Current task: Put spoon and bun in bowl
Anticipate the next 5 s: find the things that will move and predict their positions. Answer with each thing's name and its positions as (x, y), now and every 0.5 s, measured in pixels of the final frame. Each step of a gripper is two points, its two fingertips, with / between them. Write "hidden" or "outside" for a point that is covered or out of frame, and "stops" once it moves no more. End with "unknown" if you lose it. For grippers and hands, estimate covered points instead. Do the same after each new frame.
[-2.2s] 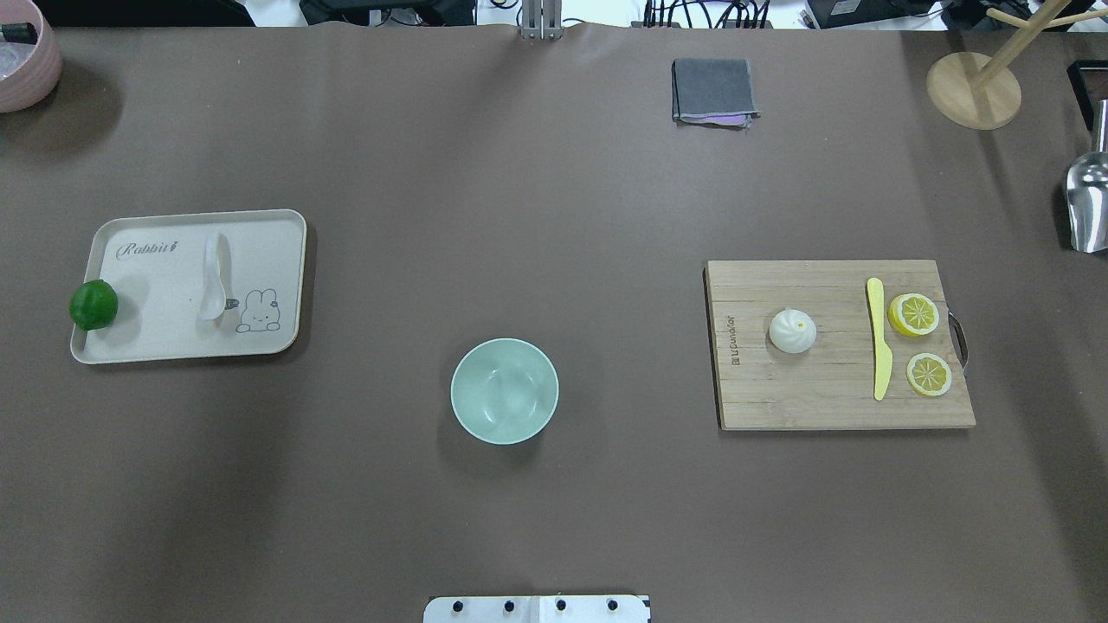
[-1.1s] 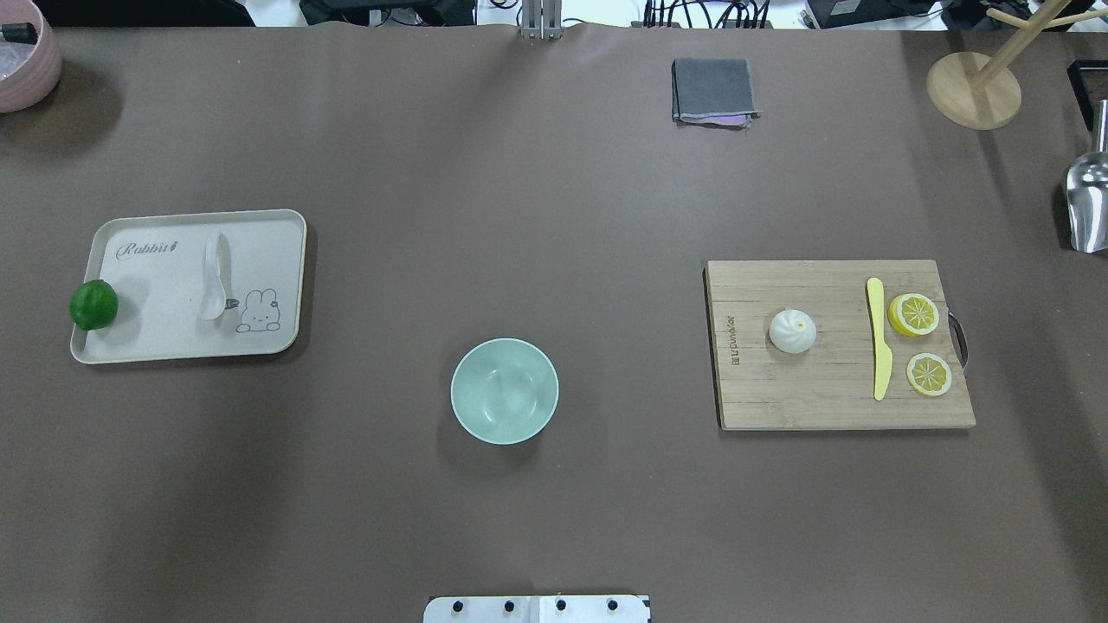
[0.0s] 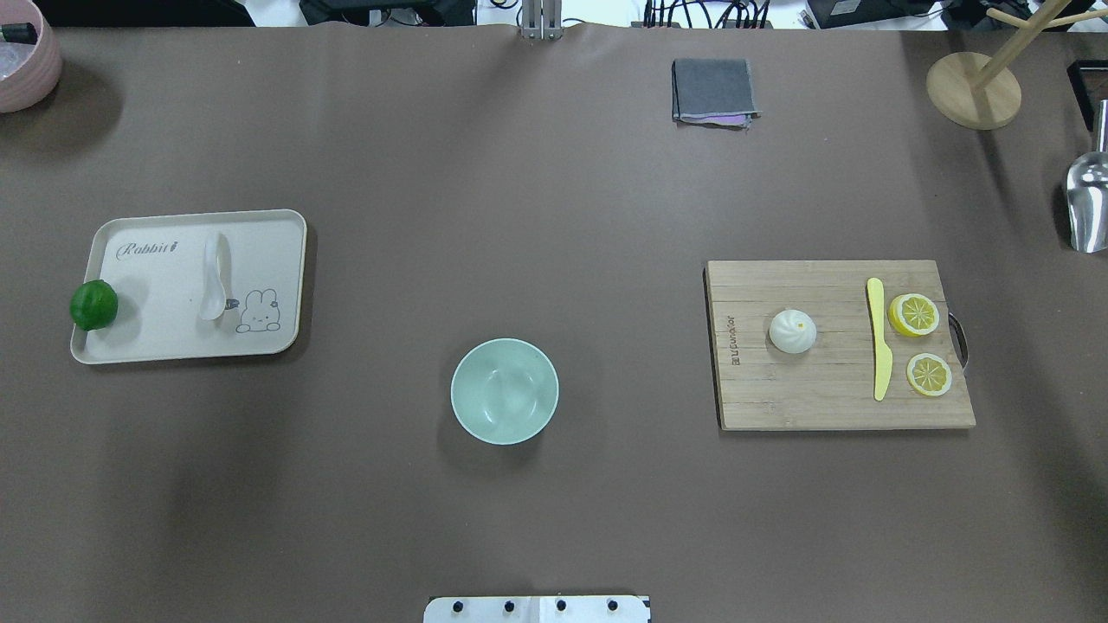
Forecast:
white ceramic spoon: (213, 279) (213, 279) (213, 279) (213, 279) (213, 279) (213, 279) (213, 279) (212, 280) (211, 282) (210, 284) (270, 294)
robot's left gripper: outside outside outside/(19, 227) (118, 241)/(179, 244) (161, 252)/(211, 255) (171, 257)/(210, 258) (186, 254)/(224, 254) (194, 254)/(226, 255) (204, 257)/(221, 257) (209, 259)/(221, 259) (228, 247)/(238, 247)
robot's right gripper: outside (1034, 262)/(1095, 247) (906, 268)/(970, 265) (846, 287)/(911, 286) (838, 292)/(902, 291) stops

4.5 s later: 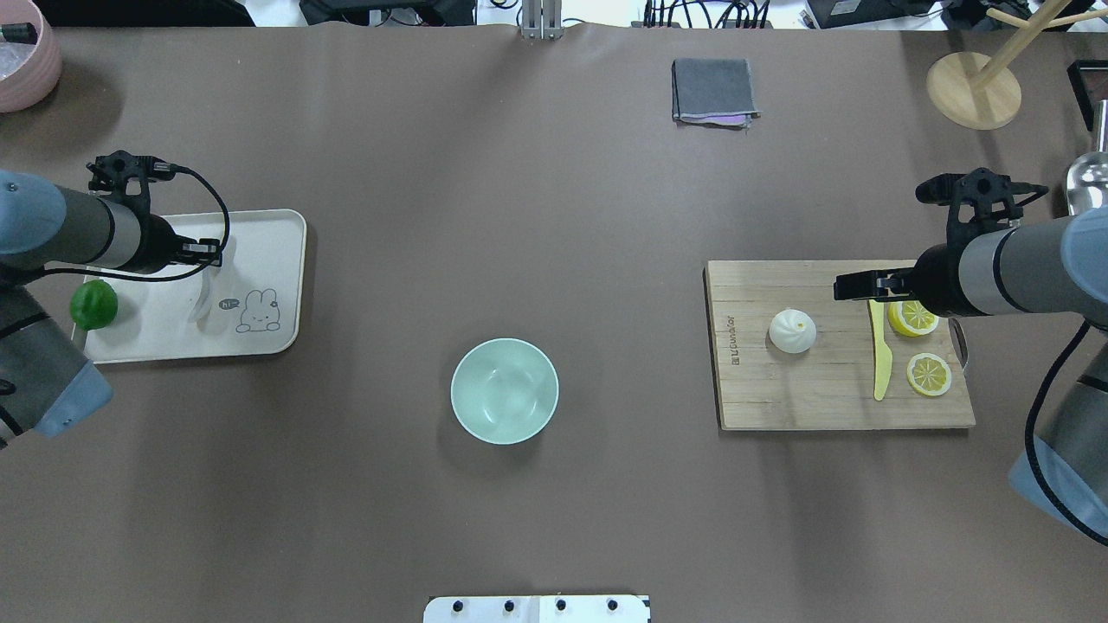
white ceramic spoon: (210, 284) (270, 294) (331, 305) (422, 331) (488, 355) (493, 360) (497, 365) stops
robot's left gripper: (209, 259)/(221, 259) (228, 247)/(238, 247) (303, 268)/(313, 266) (421, 303)/(432, 300) (494, 343)/(505, 339) (492, 349)/(503, 345) (475, 355)/(506, 344) (423, 330)/(489, 316) (347, 299)/(415, 294) stops
robot's right gripper: (837, 291)/(902, 290) (837, 291)/(902, 290) (836, 292)/(901, 291) (812, 292)/(879, 296) (780, 309)/(848, 311) (774, 313)/(843, 315) (773, 312)/(842, 315) (769, 318)/(838, 320) (763, 343)/(825, 342) (781, 343)/(818, 341) (798, 334)/(804, 334)

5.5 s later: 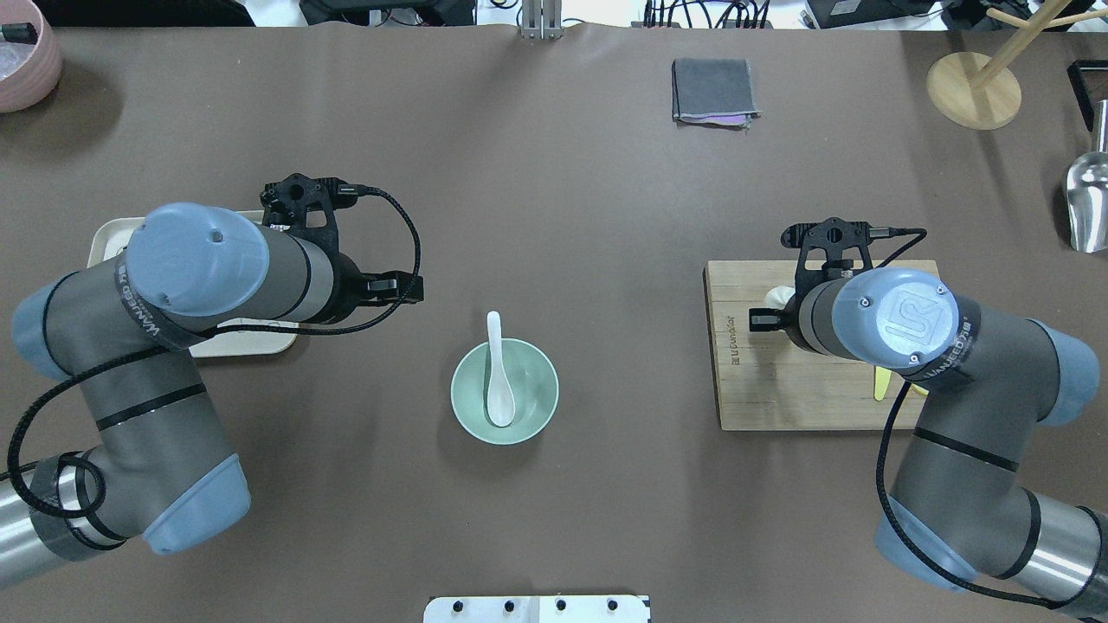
white steamed bun: (786, 306) hidden hidden hidden hidden (526, 403) stops
robot's left gripper: (343, 299)/(411, 295) (346, 300)/(414, 296) (326, 276)/(393, 276) (304, 259)/(370, 263) (305, 258)/(370, 263) (297, 255)/(362, 259) (144, 201)/(213, 218) outside outside outside outside
robot's right gripper: (783, 320)/(788, 320) (687, 328)/(691, 328) (571, 393)/(575, 394) (502, 405)/(507, 405) (471, 390)/(481, 390) (447, 371)/(512, 376) (574, 277)/(649, 274) (834, 216)/(902, 201) outside outside outside

